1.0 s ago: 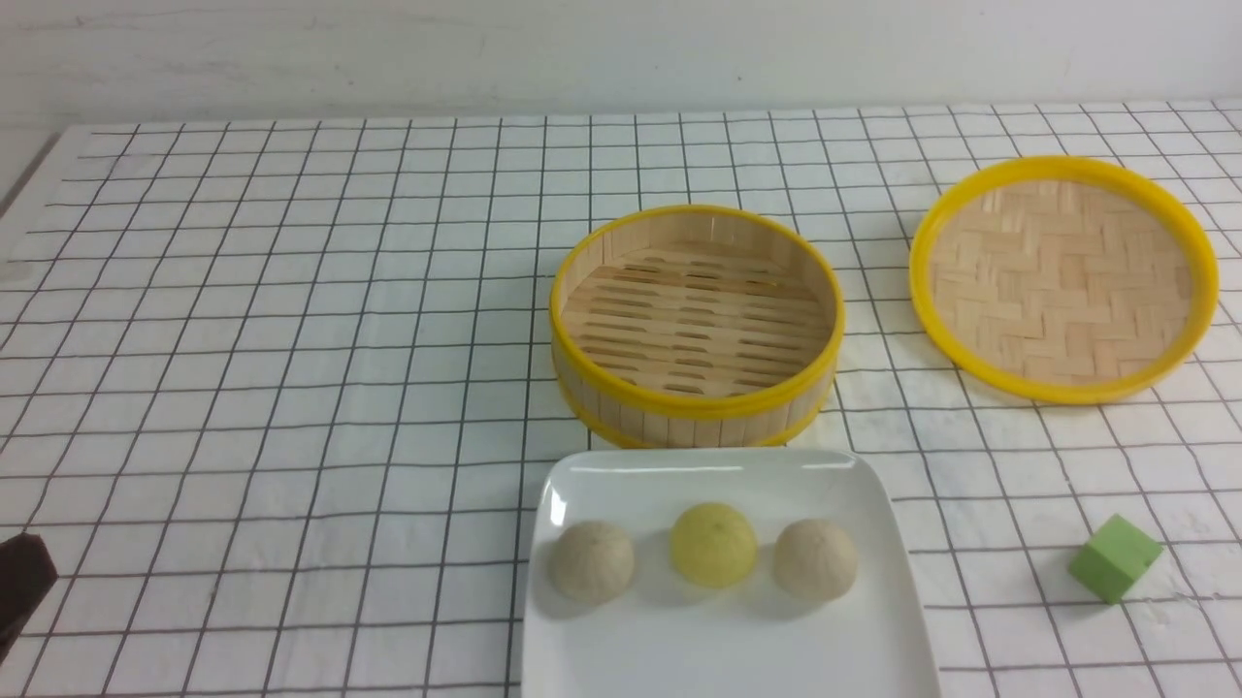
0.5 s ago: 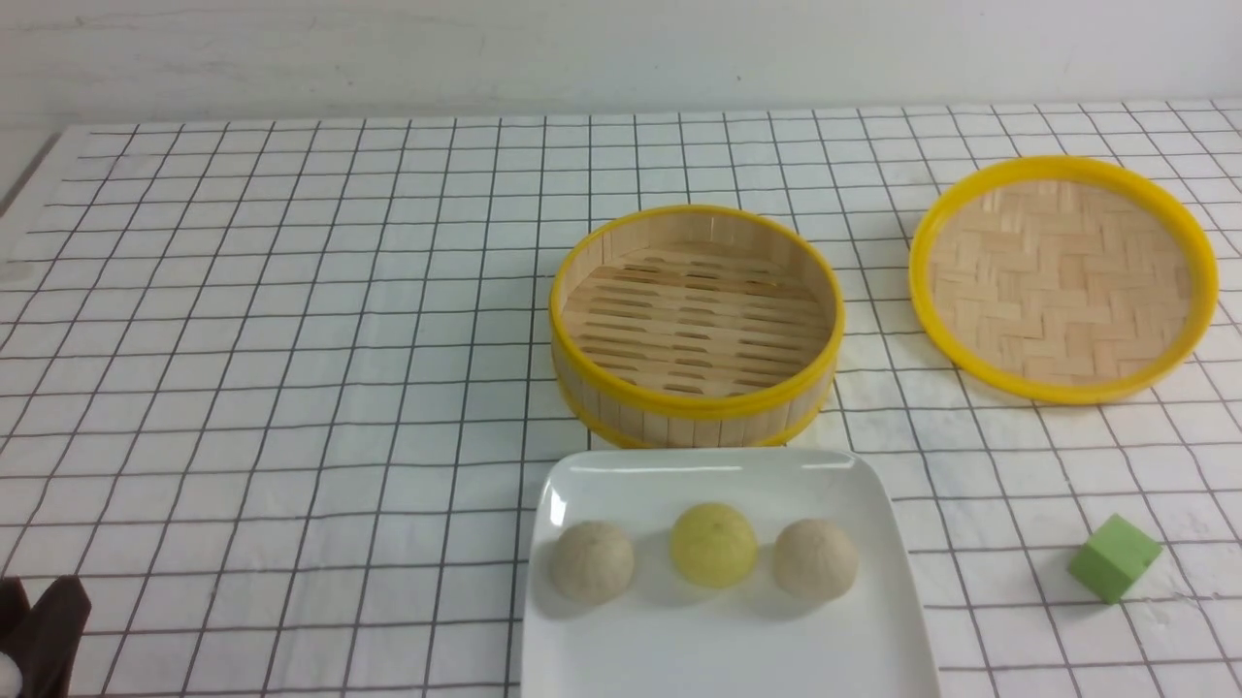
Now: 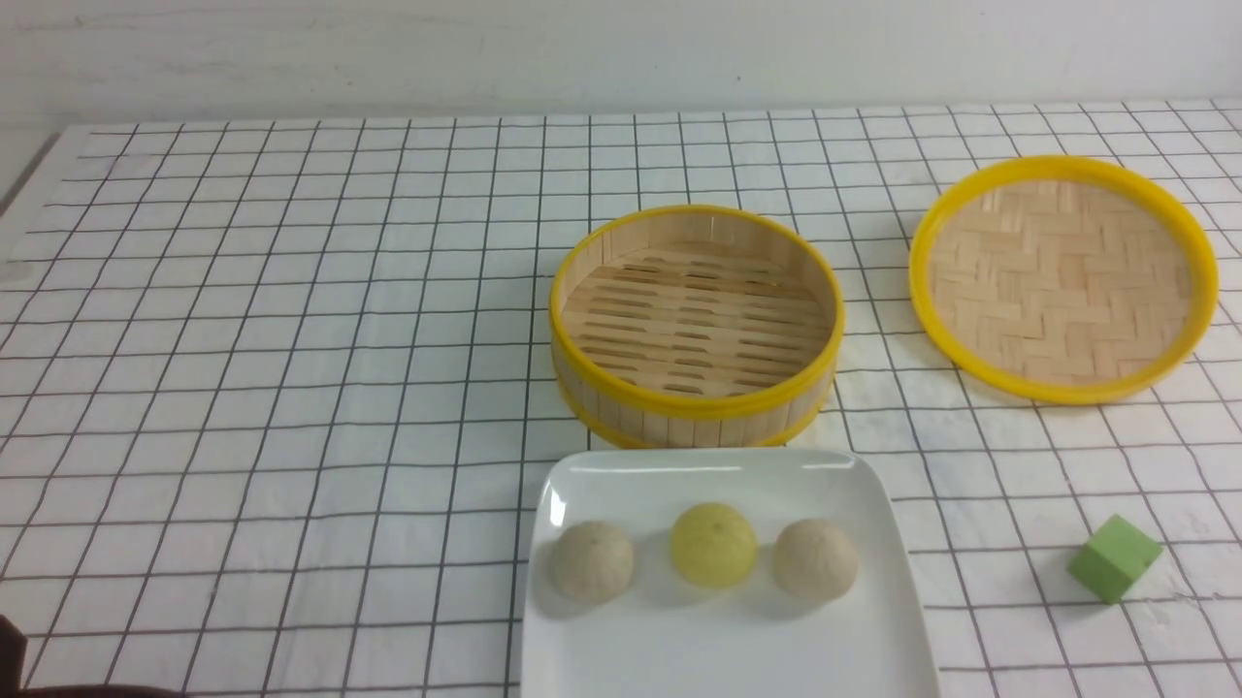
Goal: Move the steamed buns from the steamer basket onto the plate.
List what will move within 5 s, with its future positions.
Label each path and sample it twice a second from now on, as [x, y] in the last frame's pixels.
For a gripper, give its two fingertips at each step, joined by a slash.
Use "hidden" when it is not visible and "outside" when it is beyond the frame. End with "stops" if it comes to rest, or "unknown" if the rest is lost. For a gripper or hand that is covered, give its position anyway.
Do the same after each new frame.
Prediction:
robot's left gripper: outside outside outside outside/[84, 696] outside stops

